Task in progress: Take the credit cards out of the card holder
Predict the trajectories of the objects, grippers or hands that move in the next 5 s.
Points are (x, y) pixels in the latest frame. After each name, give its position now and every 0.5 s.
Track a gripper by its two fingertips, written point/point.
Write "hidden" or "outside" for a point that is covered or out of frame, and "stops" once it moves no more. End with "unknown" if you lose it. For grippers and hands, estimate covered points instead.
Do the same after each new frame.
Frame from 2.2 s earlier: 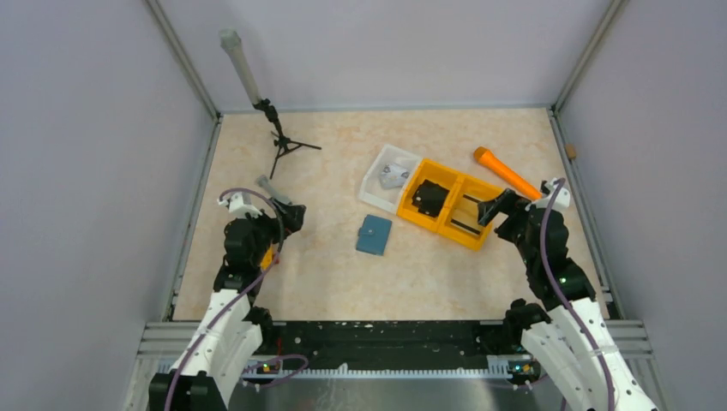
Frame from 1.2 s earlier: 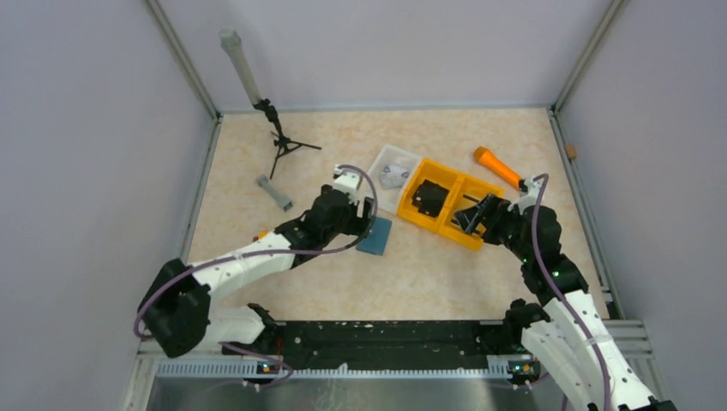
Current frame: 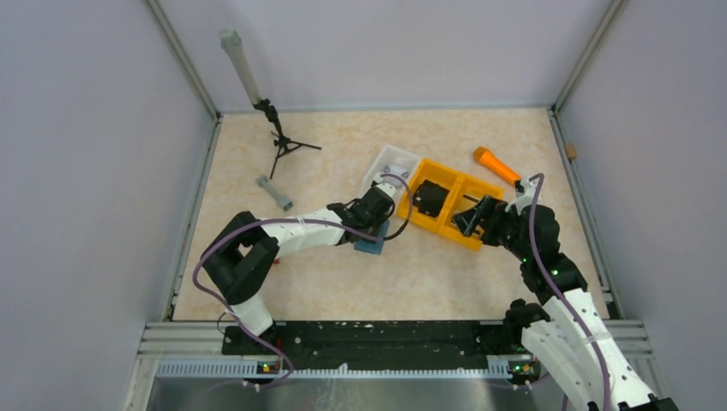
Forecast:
blue card holder: (371, 235) (370, 234) (369, 234) (368, 233) (366, 233) (369, 232) (378, 231) (383, 231) (386, 233) stops
robot's left gripper: (364, 229)/(371, 233) (363, 229)/(363, 229) (345, 217)/(373, 226) (348, 225)/(372, 231) (357, 227)/(366, 228) (362, 233)/(367, 232) (371, 227)/(374, 226) (366, 226)/(376, 225) (366, 229)/(380, 234) (363, 229)/(377, 234) (360, 226)/(373, 239)
robot's right gripper: (454, 216)/(478, 221) (440, 222)/(462, 226) (408, 229)/(429, 234) (404, 227)/(423, 234) (400, 231)/(419, 238) (392, 236)/(411, 242) (381, 233)/(392, 235) (388, 232)/(388, 232) (392, 234)/(392, 234) (388, 237)/(389, 237) (393, 233)/(394, 233)

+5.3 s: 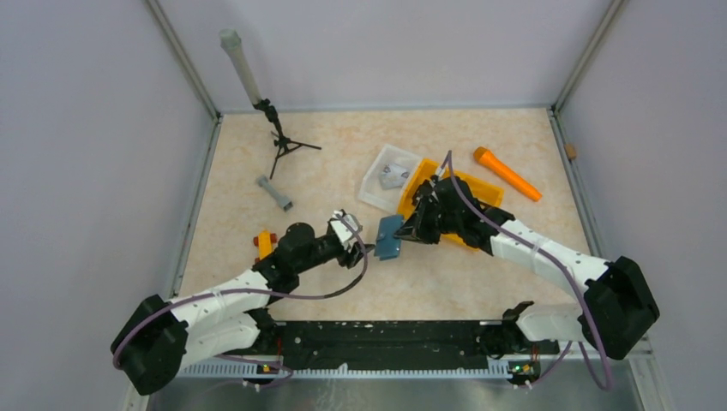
blue card holder: (389, 237) (393, 240) (394, 238) (395, 236) (392, 238) (392, 243) (390, 229) (390, 225) (386, 227) (378, 241) (367, 251)
robot's left gripper: (364, 228)/(374, 246) (381, 223)/(389, 241) (383, 230)/(386, 239) (386, 233)/(386, 233) (372, 224)/(372, 224) (352, 211)/(373, 220) (355, 221)/(374, 219) (371, 224)/(381, 223) (370, 216)/(374, 216) (364, 218)/(364, 218) (362, 223)/(362, 223)
robot's right gripper: (396, 235)/(396, 235) (399, 238)/(399, 238) (400, 237)/(400, 237) (399, 234)/(400, 234) (400, 239)/(400, 239) (402, 246)/(402, 247) (400, 230)/(400, 230) (399, 227)/(400, 227) (397, 228)/(398, 228) (391, 230)/(404, 240) (394, 242)/(410, 249)

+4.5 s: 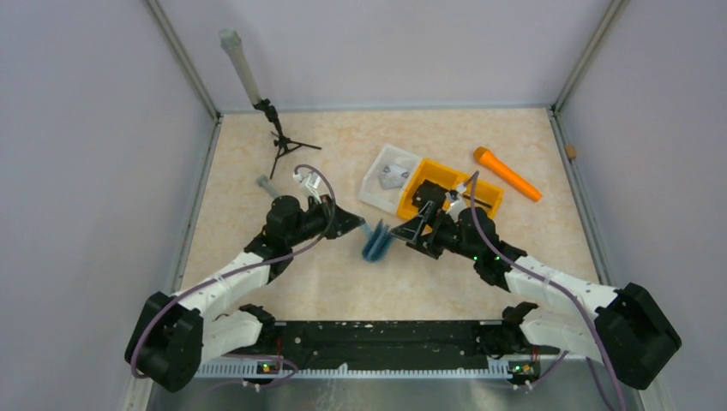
blue card holder: (377, 242) (366, 252) (368, 235) (398, 257) (398, 271) (391, 275) (386, 268) (378, 265) (375, 265) stops
robot's left gripper: (363, 219)/(363, 219) (363, 223)/(363, 223) (363, 207)/(363, 207) (395, 223)/(395, 223) (388, 251)/(388, 251) (370, 238)/(370, 238) (351, 238)/(351, 238) (342, 243)/(342, 243) (340, 251)/(340, 251) stops
robot's right gripper: (391, 231)/(406, 241) (393, 242)/(410, 249) (389, 243)/(405, 245) (407, 236)/(426, 239) (409, 252)/(429, 256) (405, 257)/(423, 259) (400, 263)/(416, 265) (391, 271)/(406, 274) (383, 268)/(398, 270) (383, 268)/(398, 271) (374, 268)/(388, 272)

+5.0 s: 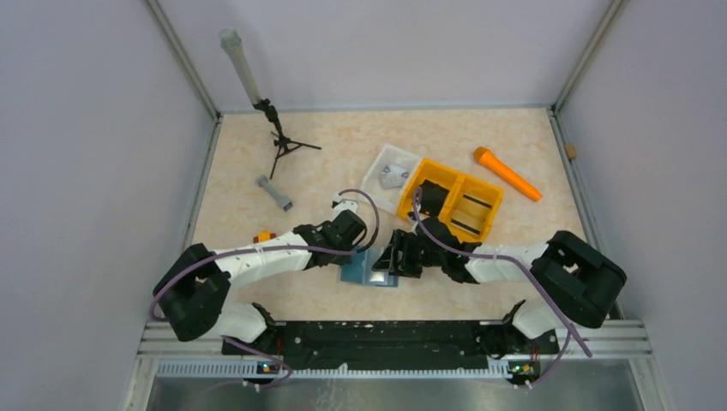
robot's left gripper: (342, 255)/(342, 255) (347, 260)/(347, 260) (344, 259)/(350, 260) (335, 244)/(353, 246) (346, 255)/(358, 257) (368, 256)/(376, 257) (377, 268)/(382, 268) (373, 276)/(375, 276) (375, 277)/(375, 277) (376, 277)/(377, 277) (365, 266)/(367, 266)
robot's right gripper: (373, 267)/(387, 271) (359, 260)/(371, 263) (364, 262)/(372, 263) (358, 266)/(368, 266) (357, 261)/(368, 261) (384, 259)/(396, 258) (390, 272)/(406, 273) (385, 273)/(401, 274) (378, 270)/(393, 271) (370, 272)/(383, 274) (368, 271)/(380, 273)

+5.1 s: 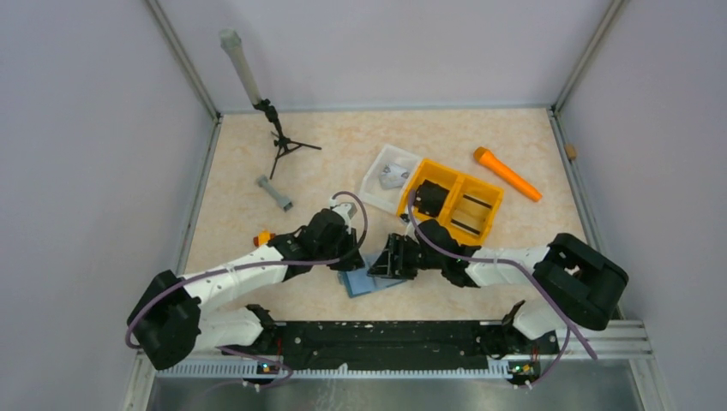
robot's left gripper: (361, 264)/(364, 265) (349, 273)/(352, 273) (346, 280)/(348, 280) (346, 280)/(347, 281) (346, 280)/(347, 280) (346, 280)/(347, 280) (346, 280)/(347, 280) (347, 280)/(347, 280) (347, 280)/(347, 280) (347, 280)/(347, 280) (341, 275)/(341, 275)
robot's right gripper: (368, 272)/(379, 274) (378, 267)/(393, 268) (374, 270)/(389, 270) (361, 277)/(374, 277) (373, 267)/(387, 266) (383, 272)/(396, 271) (380, 273)/(392, 271) (375, 274)/(381, 273) (367, 280)/(374, 279) (350, 286)/(361, 282) (358, 286)/(363, 285)

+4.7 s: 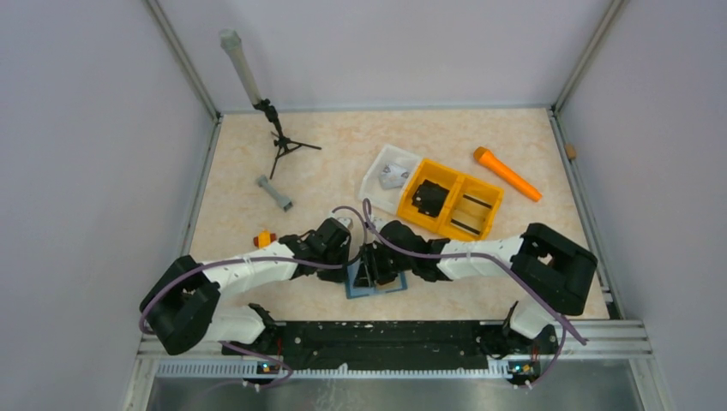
robot's left gripper: (346, 279)/(346, 279) (342, 273)/(343, 273) (356, 276)/(357, 276) (366, 278)/(367, 278) (367, 278)/(368, 278) (370, 278)/(370, 278) (371, 278)/(371, 278) (367, 276)/(367, 276) (337, 266)/(348, 266) (320, 273)/(345, 268) (338, 266)/(356, 261)
robot's right gripper: (354, 285)/(362, 282) (354, 284)/(360, 283) (372, 273)/(386, 269) (385, 280)/(399, 279) (383, 280)/(396, 279) (380, 282)/(391, 282) (375, 276)/(385, 276) (368, 277)/(374, 276) (357, 282)/(368, 280) (361, 278)/(373, 276) (366, 275)/(378, 274)

